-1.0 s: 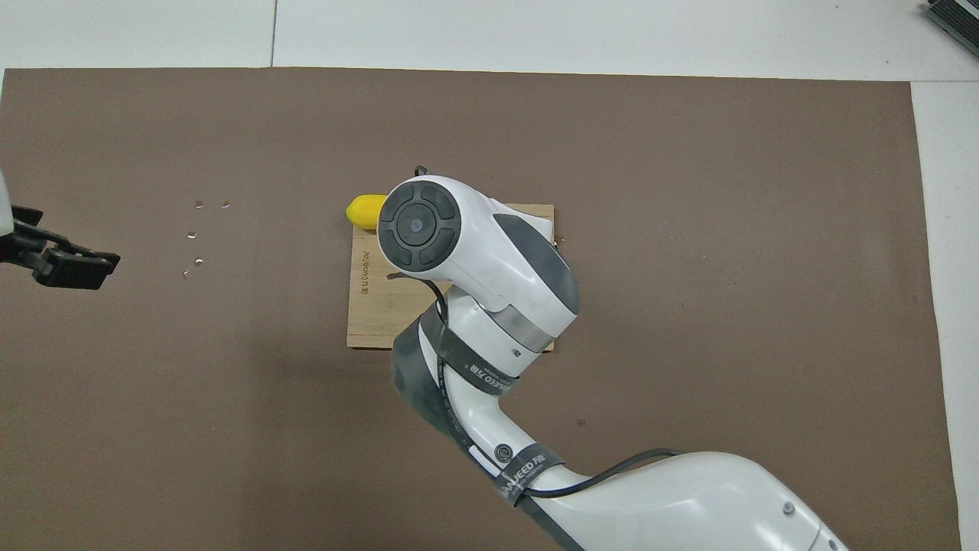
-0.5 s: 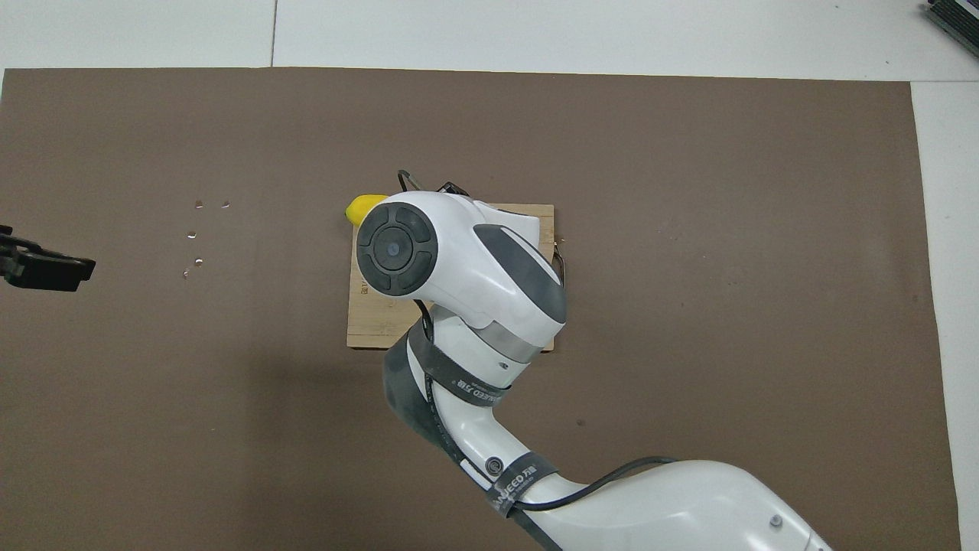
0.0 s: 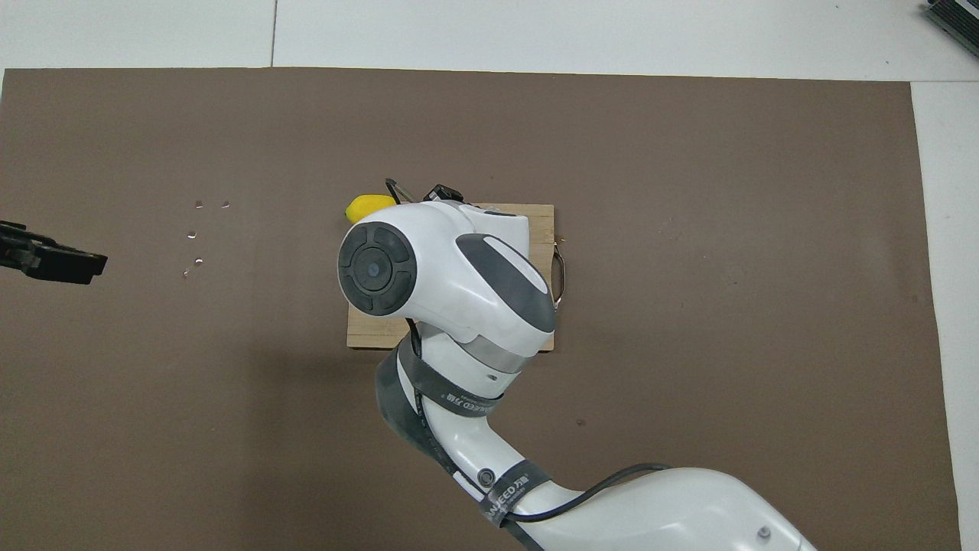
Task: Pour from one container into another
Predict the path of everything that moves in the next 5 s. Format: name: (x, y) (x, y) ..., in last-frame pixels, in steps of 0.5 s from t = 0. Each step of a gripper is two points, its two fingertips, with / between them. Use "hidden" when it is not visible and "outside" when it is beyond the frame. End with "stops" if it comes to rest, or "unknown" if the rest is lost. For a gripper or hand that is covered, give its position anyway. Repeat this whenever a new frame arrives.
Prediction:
small clear glass cup: hidden hidden hidden hidden hidden hidden hidden hidden (594, 223) (685, 252) (707, 268)
robot's left gripper: (94, 262)/(16, 234) (102, 232)/(24, 209) (99, 231)/(21, 214) stops
robot's right gripper: (500, 237)/(478, 212) (496, 239)/(472, 215) (499, 236)/(474, 213) (499, 235)/(475, 213) (502, 235)/(477, 212) (501, 239)/(478, 216) (515, 234)/(496, 207) (541, 230)/(529, 199) (605, 243)/(598, 213) (676, 270)/(671, 241) (702, 287)/(697, 260)

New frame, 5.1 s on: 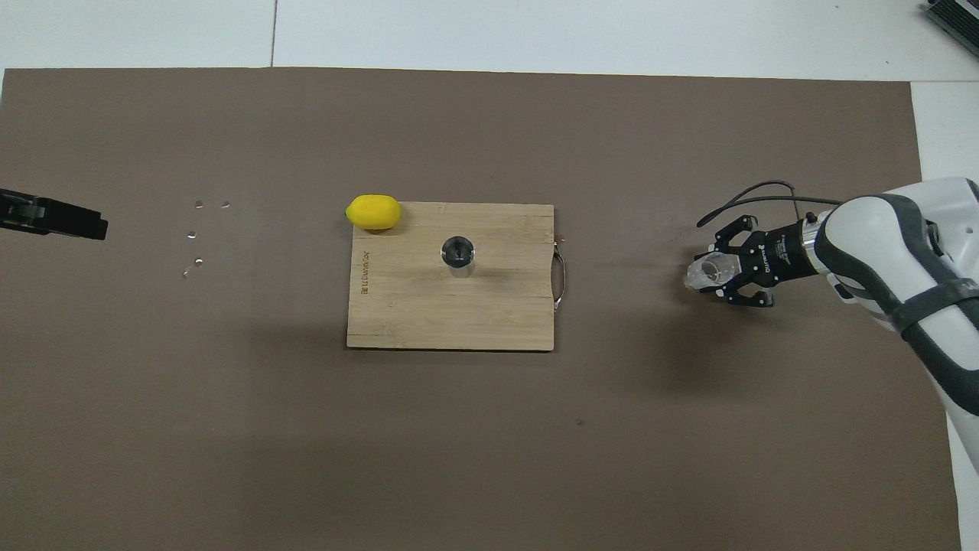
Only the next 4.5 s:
robot's left gripper: (96, 227)/(16, 216) (96, 227)/(16, 216) (96, 227)/(16, 216) (96, 227)/(16, 216) (95, 227)/(15, 216) (95, 227)/(14, 216) (94, 227)/(13, 216) (93, 232)/(12, 222) (78, 245)/outside (78, 246)/outside
robot's right gripper: (703, 290)/(698, 263) (711, 305)/(703, 266) (732, 307)/(724, 254) (776, 305)/(761, 252) (786, 304)/(747, 261) (777, 306)/(718, 287) (795, 269)/(727, 265) (828, 233)/(748, 233) (865, 256)/(780, 248) (882, 262)/(797, 251)

